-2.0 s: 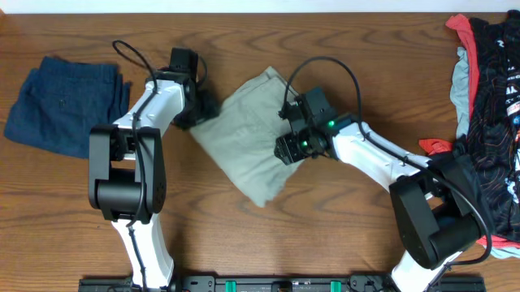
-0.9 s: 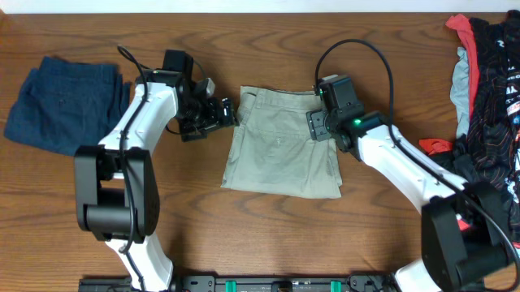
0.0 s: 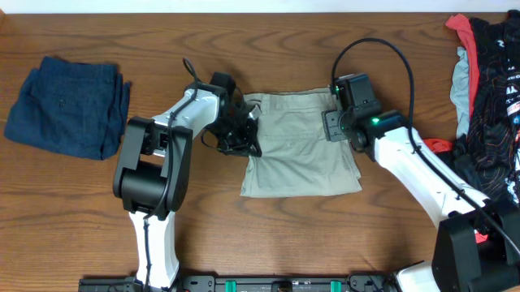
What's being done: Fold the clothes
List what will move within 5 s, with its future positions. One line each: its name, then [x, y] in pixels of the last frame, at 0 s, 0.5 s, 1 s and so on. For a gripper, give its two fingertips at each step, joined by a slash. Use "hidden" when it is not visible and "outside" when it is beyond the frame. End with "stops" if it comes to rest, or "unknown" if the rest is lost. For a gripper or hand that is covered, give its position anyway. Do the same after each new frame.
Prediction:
folded khaki shorts: [299, 144] [241, 119] [184, 102] [127, 85] [89, 78] [79, 85] [71, 92] stops
robot's left gripper: [260, 154]/[261, 154] [200, 117]/[201, 117] [124, 87]/[125, 87] [69, 74]/[71, 74] [31, 73]/[33, 73] outside/[18, 80] outside/[17, 87] [74, 82]/[95, 74] [168, 123]/[204, 122] [168, 148]/[208, 145] [154, 152]/[199, 150]
robot's right gripper: [329, 121]/[354, 117] [360, 106]/[387, 106] [383, 96]/[412, 98] [386, 95]/[414, 98] [386, 97]/[414, 100] [384, 102]/[411, 104] [382, 102]/[411, 105] [378, 103]/[410, 107] [377, 139]/[417, 146] [366, 154]/[404, 161] [377, 135]/[419, 138]

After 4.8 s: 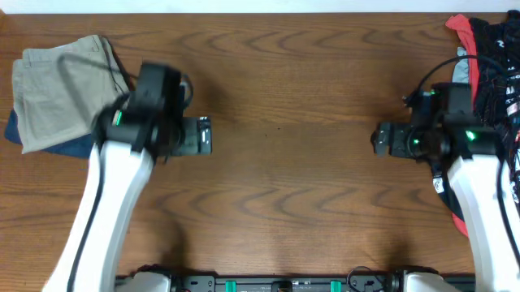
robot's left gripper: [162, 141]/[206, 140] [147, 160]/[192, 159] [145, 160]/[191, 158] [145, 160]/[190, 158] [145, 160]/[191, 158] [145, 160]/[191, 159] [145, 160]/[191, 159] [145, 160]/[191, 159] [145, 160]/[191, 159] [143, 164]/[189, 162] [134, 177]/[176, 170]
robot's right gripper: [372, 136]/[412, 141] [378, 148]/[421, 150] [377, 151]/[420, 153] [376, 154]/[418, 156] [369, 171]/[411, 167] [372, 162]/[420, 153] [370, 166]/[415, 159] stops

